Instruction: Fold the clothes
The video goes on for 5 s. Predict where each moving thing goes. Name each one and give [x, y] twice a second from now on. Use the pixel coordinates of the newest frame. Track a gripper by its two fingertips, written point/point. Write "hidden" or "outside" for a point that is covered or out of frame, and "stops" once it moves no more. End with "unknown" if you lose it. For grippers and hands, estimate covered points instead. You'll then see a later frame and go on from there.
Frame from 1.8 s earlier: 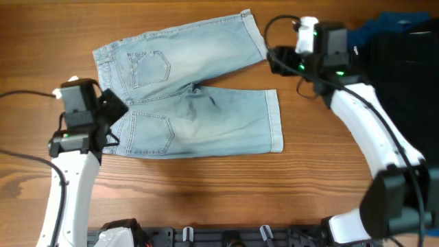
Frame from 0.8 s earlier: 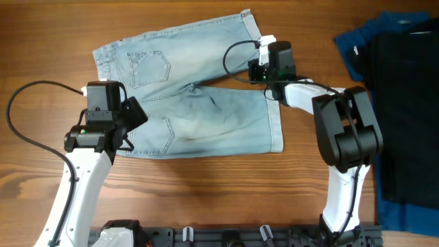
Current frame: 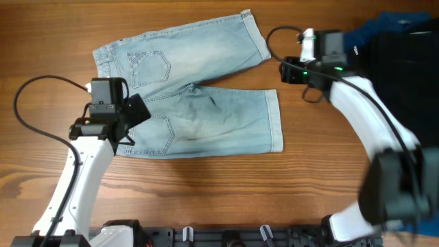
light blue denim shorts: [184, 95] [184, 95] [184, 95] [184, 95] [184, 95] [184, 94] [185, 94] [186, 101] [188, 107] [185, 103] [181, 89]
robot's left gripper: [113, 120]/[139, 106] [109, 156]/[131, 137] [110, 151]/[135, 132] [101, 155]/[123, 135] [101, 148]/[121, 132] [100, 145]/[119, 129] [107, 140]/[114, 135] [113, 145]/[113, 145] [116, 158]/[116, 158] [101, 123]/[102, 123] [98, 94]/[98, 94]
robot's right gripper: [281, 66]/[306, 67] [284, 112]/[313, 114] [272, 132]/[298, 133] [262, 138]/[287, 138] [263, 143]/[285, 143] [259, 145]/[278, 146] [274, 147]/[274, 147] [286, 153]/[286, 153] [302, 156]/[302, 156] [276, 93]/[276, 93] [272, 43]/[273, 43]

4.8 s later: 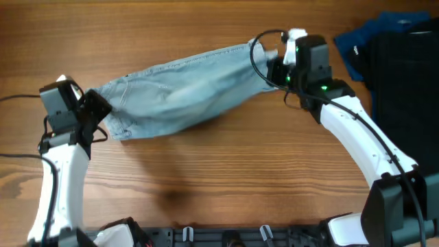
light blue denim shorts: [180, 93] [182, 85] [187, 85] [186, 85] [184, 85] [184, 85] [184, 85] [184, 85] [185, 85] [188, 82] [189, 80]
robot's left gripper: [99, 102]/[99, 101] [98, 91]/[98, 90] [93, 79]/[115, 60] [110, 101]/[136, 84] [135, 101]/[141, 98] [137, 105]/[140, 104] [139, 111]/[141, 110] stops
robot's right gripper: [270, 62]/[271, 62] [272, 49]/[273, 50] [257, 40]/[286, 43] [240, 57]/[268, 52] [217, 73]/[218, 72] [191, 84]/[192, 83] [211, 42]/[214, 41] [236, 46]/[254, 44] [256, 51]/[263, 52] [253, 31]/[254, 31] [250, 43]/[277, 52]

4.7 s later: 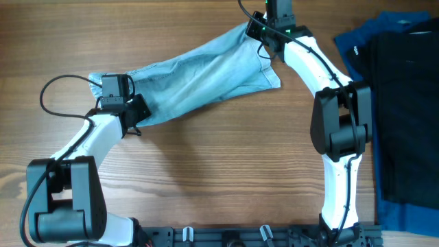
light blue denim shorts: [189, 80] [188, 81] [187, 82] [188, 85] [189, 88] [189, 89] [189, 90] [194, 90] [214, 91] [215, 90] [218, 87]
robot's left gripper: [138, 110]/[140, 109] [138, 110]/[140, 108] [138, 110]/[140, 108] [138, 114]/[140, 113] [136, 114]/[139, 113] [136, 114]/[139, 113] [136, 114]/[139, 113] [136, 113]/[139, 112] [123, 110]/[143, 101] [141, 79]/[147, 77] [145, 78]/[157, 76]
robot's right gripper: [251, 23]/[256, 26] [261, 47]/[280, 48] [264, 71]/[264, 71] [291, 77]/[291, 77] [278, 63]/[278, 63] [229, 80]/[229, 80] [226, 54]/[226, 54] [260, 47]/[260, 47] [286, 44]/[309, 51] [298, 55]/[302, 56] [294, 71]/[309, 73]

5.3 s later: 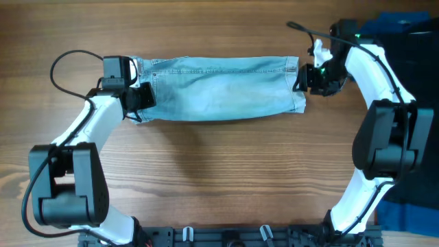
light blue denim shorts: [215, 89] [211, 92] [205, 92] [202, 93] [202, 93] [202, 93] [207, 94] [196, 99] [195, 98] [230, 94] [230, 95]
robot's left gripper: [142, 99]/[153, 96] [133, 108]/[142, 106] [122, 106]/[137, 102] [105, 110]/[121, 101] [109, 117]/[129, 101] [113, 112]/[132, 100] [142, 99]/[143, 99] [124, 106]/[125, 105] [150, 84]/[151, 84] [239, 74]/[240, 74] [243, 80]/[245, 80]
robot's right gripper: [295, 90]/[310, 92] [287, 100]/[303, 103] [283, 81]/[286, 81] [283, 74]/[284, 74] [273, 84]/[273, 84] [272, 83]/[272, 83] [272, 82]/[272, 82] [264, 86]/[264, 86] [244, 94]/[244, 94] [244, 94]/[244, 94] [251, 86]/[251, 86]

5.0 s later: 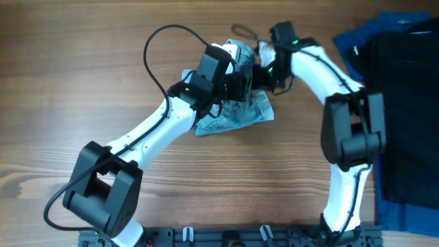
light blue denim shorts: [230, 95] [238, 98] [238, 98] [242, 99] [243, 99] [246, 97] [225, 80] [176, 57] [149, 59] [121, 60] [104, 61]
robot's left gripper: [243, 80]/[245, 80] [214, 81]/[243, 80] [192, 95]/[222, 91] [192, 97]/[222, 94] [192, 98]/[222, 97] [194, 108]/[218, 103] [212, 96]/[213, 96] [123, 79]/[123, 79] [94, 91]/[94, 90] stops
robot's right gripper: [251, 86]/[251, 86] [275, 54]/[279, 55] [252, 91]/[252, 91] [261, 116]/[261, 116] [253, 81]/[270, 79] [271, 69]/[291, 67] [274, 69]/[294, 68] [275, 70]/[294, 71] stops

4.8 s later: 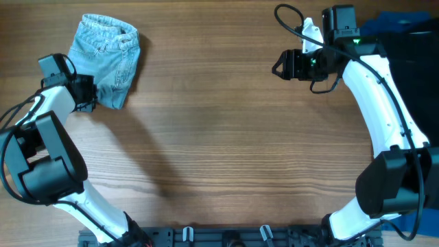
light blue denim shorts: [104, 61] [103, 61] [102, 64] [102, 73] [102, 73] [102, 73] [98, 69] [95, 67] stops
robot's left gripper: [94, 92]/[94, 91] [94, 93]/[94, 92] [85, 115]/[98, 89] [64, 106]/[86, 89] [89, 105]/[89, 105] [88, 92]/[92, 89] [108, 77]/[108, 77] [98, 63]/[98, 63] [76, 45]/[112, 38] [123, 51]/[157, 45] [123, 51]/[157, 45]
robot's right gripper: [274, 70]/[293, 71] [274, 71]/[294, 72] [274, 71]/[294, 72] [274, 69]/[293, 70] [274, 69]/[293, 70] [274, 70]/[293, 71] [274, 71]/[294, 72] [274, 71]/[293, 72] [270, 65]/[299, 63] [313, 40]/[359, 25] [320, 55]/[369, 39]

